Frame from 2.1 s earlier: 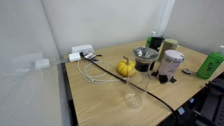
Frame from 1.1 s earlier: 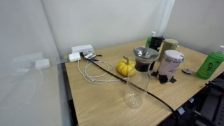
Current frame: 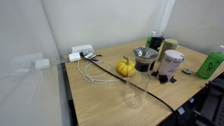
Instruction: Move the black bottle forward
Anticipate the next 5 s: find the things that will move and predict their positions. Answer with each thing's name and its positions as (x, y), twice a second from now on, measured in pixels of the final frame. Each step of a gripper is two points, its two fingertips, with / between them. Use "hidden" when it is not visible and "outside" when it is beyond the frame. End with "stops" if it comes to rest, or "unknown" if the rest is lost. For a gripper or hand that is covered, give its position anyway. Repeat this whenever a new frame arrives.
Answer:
gripper: outside outside outside (185, 16)/(171, 20) (184, 16)/(170, 20) (175, 16)/(160, 18) (173, 24)/(156, 26) (173, 25)/(155, 28) (171, 28)/(153, 30) (162, 36)/(145, 36) (164, 36)/(147, 36)

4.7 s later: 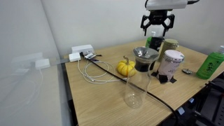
gripper: (162, 36)/(146, 36) (165, 38)/(148, 37) (165, 42)/(149, 40) (164, 42)/(148, 40) (165, 41)/(150, 39) (164, 46)/(150, 43) (162, 49)/(149, 46) (159, 47)/(149, 44) (159, 47)/(149, 44) (159, 47)/(148, 43) (161, 47)/(150, 44)

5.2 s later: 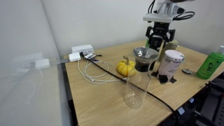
black bottle: (152, 54) (153, 54) (152, 54) (149, 52) (149, 53) (150, 53) (150, 53) (149, 51) (148, 43) (146, 38) (142, 36)
gripper: (163, 48)/(150, 44) (161, 48)/(151, 45) (160, 48)/(150, 45) (157, 44)/(147, 41) (160, 46)/(148, 42) (161, 48)/(149, 45) (158, 48)/(148, 44) (157, 46)/(148, 43) (156, 38)/(146, 34) (155, 34)/(145, 30) (152, 27)/(142, 24)

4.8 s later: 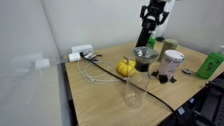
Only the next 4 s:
black bottle: (145, 36) (139, 37) (134, 39) (128, 41) (126, 42) stops
gripper: (153, 30)/(143, 26) (149, 29)/(139, 25) (141, 32)/(132, 30) (133, 35)/(125, 34) (131, 35)/(123, 34) (133, 33)/(122, 32) (141, 27)/(128, 25) (164, 28)/(147, 26) (164, 29)/(147, 26)

